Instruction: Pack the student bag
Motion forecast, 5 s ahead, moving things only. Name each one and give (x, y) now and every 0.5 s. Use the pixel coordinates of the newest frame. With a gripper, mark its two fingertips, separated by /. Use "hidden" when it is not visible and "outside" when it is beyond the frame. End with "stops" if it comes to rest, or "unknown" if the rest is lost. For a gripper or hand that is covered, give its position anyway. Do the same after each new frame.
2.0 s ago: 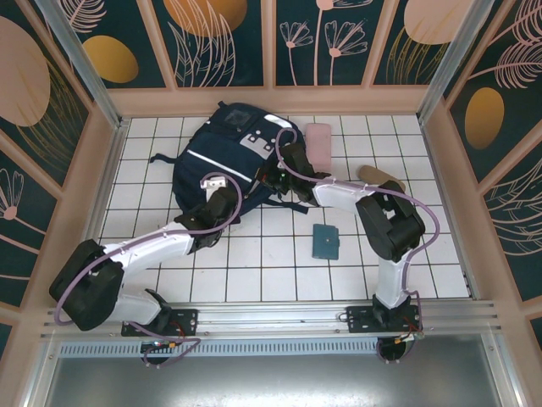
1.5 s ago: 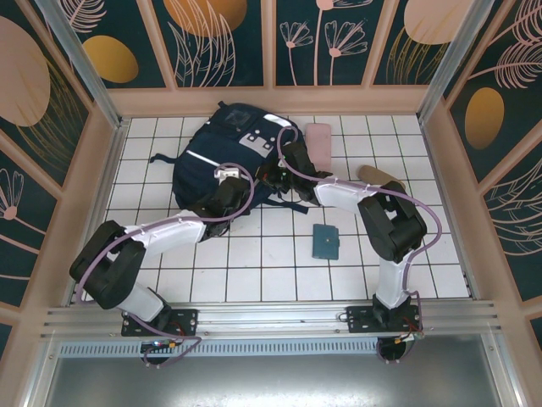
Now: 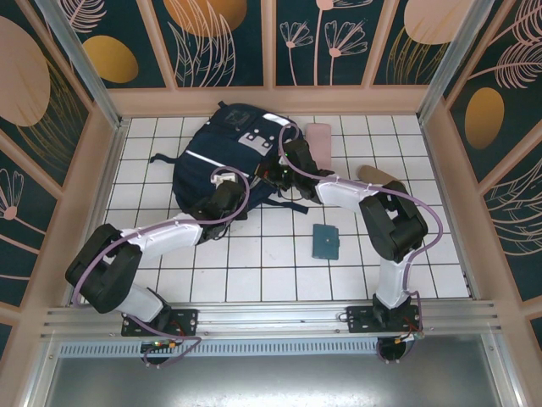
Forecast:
robot's left gripper: (233, 201)/(241, 201) (234, 199)/(235, 199) (214, 202)/(214, 202) (234, 200)/(244, 200) (244, 199)/(253, 199) (252, 199)/(252, 199) (232, 198)/(233, 198) (217, 203)/(218, 203) (231, 204)/(231, 204) stops
robot's right gripper: (257, 172)/(257, 172) (258, 170)/(258, 170) (264, 170)/(264, 170) (266, 168)/(266, 168) (265, 169)/(266, 169) (266, 168)/(266, 168) (270, 160)/(271, 161) (262, 163)/(265, 165) (246, 190)/(250, 195) (243, 187)/(247, 192) (247, 188)/(247, 188)

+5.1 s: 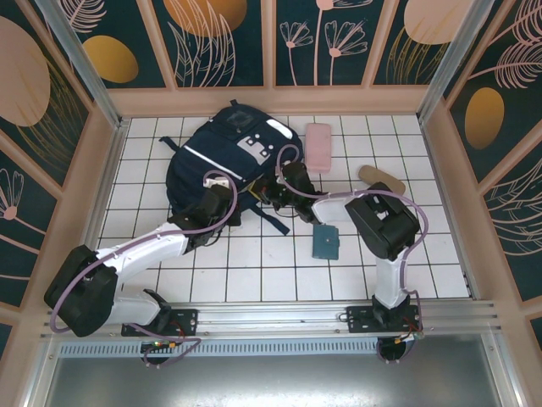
robot's left gripper: (233, 206)/(234, 205) (209, 203)/(210, 203) (218, 204)/(218, 204) (238, 203)/(238, 203) (238, 203)/(239, 203) (238, 203)/(239, 203) (238, 201)/(239, 201) (233, 200)/(233, 200) (242, 211)/(249, 211) (249, 204)/(261, 202) (245, 202)/(252, 201)
robot's right gripper: (251, 188)/(251, 188) (291, 169)/(291, 170) (266, 174)/(271, 179) (254, 189)/(258, 194) (251, 186)/(256, 192) (249, 182)/(254, 191) (246, 181)/(249, 187) (252, 185)/(252, 185) (262, 183)/(263, 183) (257, 184)/(258, 185) (256, 185)/(256, 185)

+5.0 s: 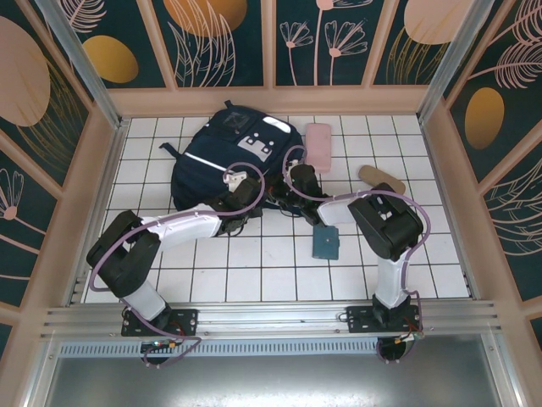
navy blue backpack: (235, 162) (235, 162) (229, 166) (231, 169) (233, 170) (235, 172) (241, 172) stops
robot's left gripper: (245, 202)/(251, 201) (235, 199)/(236, 199) (201, 203)/(202, 203) (210, 207)/(211, 207) (230, 209)/(230, 209) (231, 210)/(231, 210) (215, 209)/(215, 209) (188, 210)/(199, 207) (221, 186)/(241, 187) (233, 180)/(252, 185) (239, 171)/(240, 171)
robot's right gripper: (256, 185)/(256, 185) (264, 184)/(264, 184) (288, 180)/(288, 180) (276, 182)/(281, 187) (254, 185)/(259, 191) (253, 189)/(253, 189) (274, 178)/(274, 178) (288, 172)/(288, 172) (272, 163)/(276, 169) (269, 156)/(272, 163) (282, 156)/(290, 163)

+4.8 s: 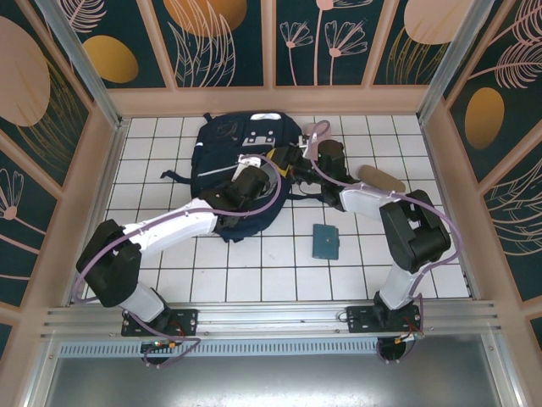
teal wallet: (325, 242) (325, 243) (324, 244) (324, 245) (322, 243) (309, 226) (288, 194) (271, 179) hidden hidden hidden
robot's left gripper: (237, 178)/(238, 178) (241, 172)/(243, 173) (245, 174)/(246, 174) (247, 174)/(248, 174) (247, 174)/(248, 175) (247, 174)/(248, 174) (249, 169)/(251, 169) stops
robot's right gripper: (268, 155)/(273, 163) (309, 175)/(323, 183) (319, 228)/(335, 235) (323, 231)/(340, 239) (324, 246)/(338, 253) (324, 238)/(324, 238) (295, 196)/(296, 196) (261, 164)/(270, 169) (295, 158)/(311, 166) (370, 173)/(385, 196) (375, 171)/(388, 194)

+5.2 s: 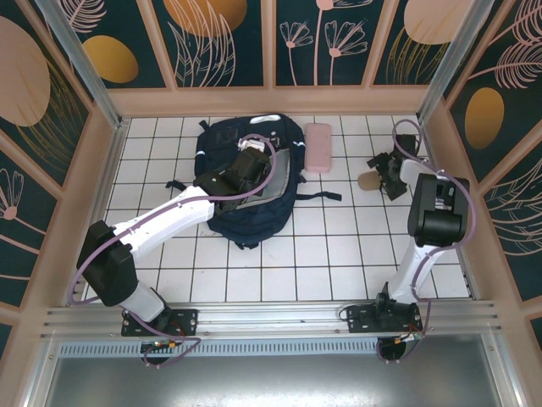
navy blue backpack: (249, 177) (249, 177) (249, 177) (249, 175) (248, 173) (254, 177) (270, 178) (265, 180) (254, 183) stops
tan glasses case: (382, 179) (382, 177) (347, 173) hidden hidden (276, 165) (290, 167) (284, 171) (274, 176) stops
robot's left gripper: (250, 170)/(251, 170) (250, 170)/(251, 170) (250, 170)/(251, 170) (254, 167)/(255, 168) (256, 165)/(257, 165) (256, 163)/(257, 163) (253, 160)/(255, 161) (239, 158)/(240, 158) stops
robot's right gripper: (374, 168)/(389, 190) (375, 176)/(387, 187) (342, 167)/(355, 177) (275, 170)/(285, 177) (253, 152)/(264, 161) (254, 155)/(274, 167) (286, 158)/(306, 168) (267, 164)/(286, 169) (296, 132)/(316, 141) (326, 150)/(351, 156) (318, 150)/(344, 151)

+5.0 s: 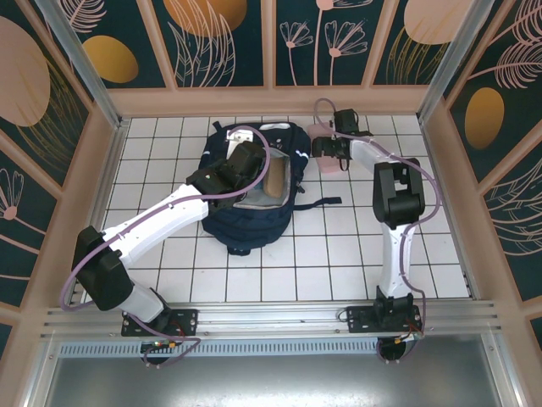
pink pencil case: (324, 148) (324, 148) (321, 158) (302, 167) (285, 196) (279, 185) (273, 174) (267, 177) (266, 188) stops
robot's left gripper: (237, 157)/(238, 158) (237, 158)/(238, 158) (238, 158)/(239, 158) (240, 156)/(241, 156) (244, 146)/(246, 146) (247, 155)/(249, 155) (247, 154)/(248, 155) (249, 157)/(250, 158) stops
robot's right gripper: (318, 150)/(343, 151) (315, 157)/(340, 156) (318, 169)/(342, 168) (291, 181)/(318, 177) (276, 218)/(302, 212) (261, 190)/(284, 189) (245, 173)/(269, 176) (261, 164)/(286, 165) (265, 171)/(287, 173) (281, 204)/(289, 206) (263, 195)/(273, 197)

